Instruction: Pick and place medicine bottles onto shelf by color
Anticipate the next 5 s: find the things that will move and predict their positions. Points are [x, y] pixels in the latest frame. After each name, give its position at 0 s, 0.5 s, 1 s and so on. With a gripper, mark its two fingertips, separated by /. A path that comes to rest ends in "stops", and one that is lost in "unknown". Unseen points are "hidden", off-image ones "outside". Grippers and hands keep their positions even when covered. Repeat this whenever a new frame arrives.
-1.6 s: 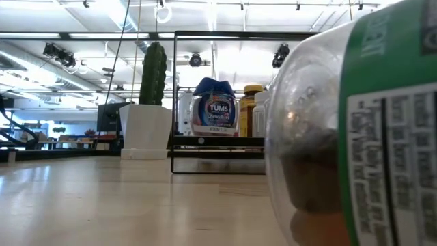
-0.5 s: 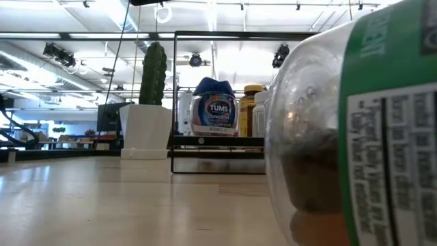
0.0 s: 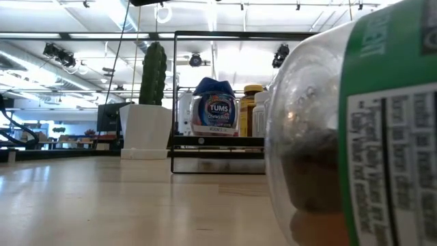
clear gummy vitamin bottle with green label: [386, 140] [386, 140] [387, 140] [379, 139] [345, 141] [314, 142] [311, 142] [311, 142] [302, 144] [273, 148] [227, 151]
robot's left gripper: outside outside outside outside outside outside [226, 0]/outside [226, 1]/outside [231, 7]/outside stops
robot's right gripper: outside outside outside outside outside outside/[407, 95] outside outside outside [434, 106]/[363, 131] [337, 103]/[312, 121]

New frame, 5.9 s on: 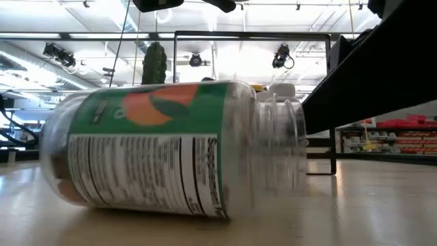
clear gummy vitamin bottle with green label: [174, 149] [140, 148] [124, 147] [122, 147] [134, 147] [157, 147] [188, 147] [214, 148] [215, 148] [231, 146] [257, 128]
white bottle cap: hidden [202, 4] [133, 11] [40, 67] [24, 108] [51, 120] [75, 127] [87, 126] [90, 122] [108, 116] [132, 111]
robot's left gripper: [231, 7]/outside [231, 7]/outside [142, 39]/outside [33, 85]/[2, 68] [21, 155]/outside [56, 155]/[39, 146] [74, 154]/[64, 146] [83, 153]/[78, 144] [95, 151]/[95, 139] [115, 149]/[123, 134] [133, 144]/[150, 121]
robot's right gripper: [297, 125]/[287, 131] [260, 112]/[262, 122] [247, 115]/[253, 123] [244, 114]/[251, 122] [227, 121]/[236, 128] [198, 104]/[211, 116] [233, 86]/[244, 108] outside/[331, 48] [332, 66]/[362, 124] [301, 76]/[332, 140] [234, 34]/[268, 108]

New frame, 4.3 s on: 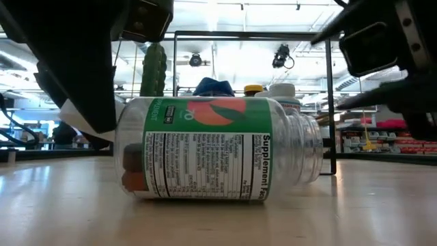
clear gummy vitamin bottle with green label: [215, 148] [254, 142] [262, 107] [307, 96] [352, 85] [378, 90] [376, 118] stops
white bottle cap: [94, 120] [128, 111] [139, 111] [157, 97] [176, 82] [185, 75] [180, 77] [189, 70] hidden hidden hidden
robot's left gripper: [102, 150]/[106, 136] [129, 145]/[143, 125] [135, 144]/[152, 123] [157, 139]/[181, 114] [157, 130]/[177, 100] [189, 102]/[198, 74] [184, 107]/[183, 85] [189, 104]/[188, 81] [301, 4]/outside outside outside
robot's right gripper: [313, 48]/[339, 109] [259, 62]/[296, 139] [233, 5]/[259, 65] [274, 20]/[276, 27] [396, 19]/[395, 26] [389, 52]/[387, 62] [351, 10]/[358, 58] outside outside outside outside

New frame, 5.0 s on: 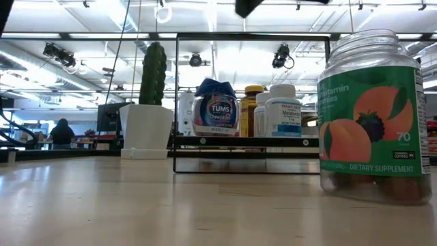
clear gummy vitamin bottle with green label: [374, 118] [374, 118] [374, 118] [374, 118] [374, 118] [362, 118] [329, 119] [306, 120] [299, 121] [295, 122] [286, 122]
white bottle cap: hidden [343, 0] [343, 0] [336, 4] [330, 5] [328, 4] [324, 6] [307, 19] [300, 26] [299, 29] [292, 33]
robot's left gripper: [324, 1]/outside [345, 17]/outside [345, 20]/outside [330, 33]/outside [325, 36]/outside [321, 35]/outside [318, 37]/outside [294, 58]/[320, 16] [294, 61]/[321, 23] [292, 63]/[318, 24] [291, 60]/[317, 23]
robot's right gripper: outside outside outside [433, 93]/outside outside [416, 126]/outside [370, 112]/[399, 149] [357, 103]/[385, 143] [361, 98]/[390, 140] [322, 9]/[344, 57] [323, 6]/[344, 55]

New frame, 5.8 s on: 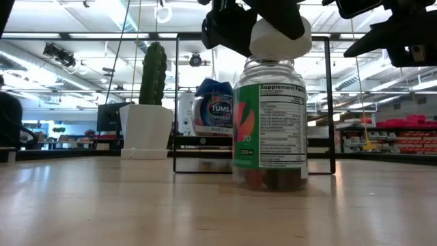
white bottle cap: [281, 38] [282, 16] [269, 25] [268, 37] [270, 47] [272, 57] stops
robot's left gripper: [275, 68]/[296, 40] [279, 45]/[303, 7] [261, 55]/[280, 27] [261, 58]/[280, 31] [263, 57]/[285, 28] [262, 59]/[286, 27] [263, 39]/outside outside [288, 20]/outside [280, 55]/[288, 47] [281, 55]/[288, 47]
robot's right gripper: [326, 6]/[347, 55] [326, 6]/[347, 55] [328, 8]/[348, 57] [328, 7]/[349, 57] [328, 7]/[349, 57] [328, 7]/[349, 57] outside/[360, 54] outside/[428, 34] outside stops

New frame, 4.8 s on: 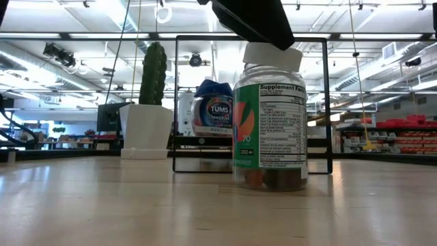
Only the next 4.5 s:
robot's left gripper: [280, 55]/[289, 47] [282, 54]/[288, 45] [282, 53]/[287, 46] [282, 51]/[286, 44] [275, 39]/[280, 27] [270, 44]/[275, 33] [269, 40]/[276, 24] [249, 20]/outside [197, 52]/[234, 16] [215, 100]/[259, 66]

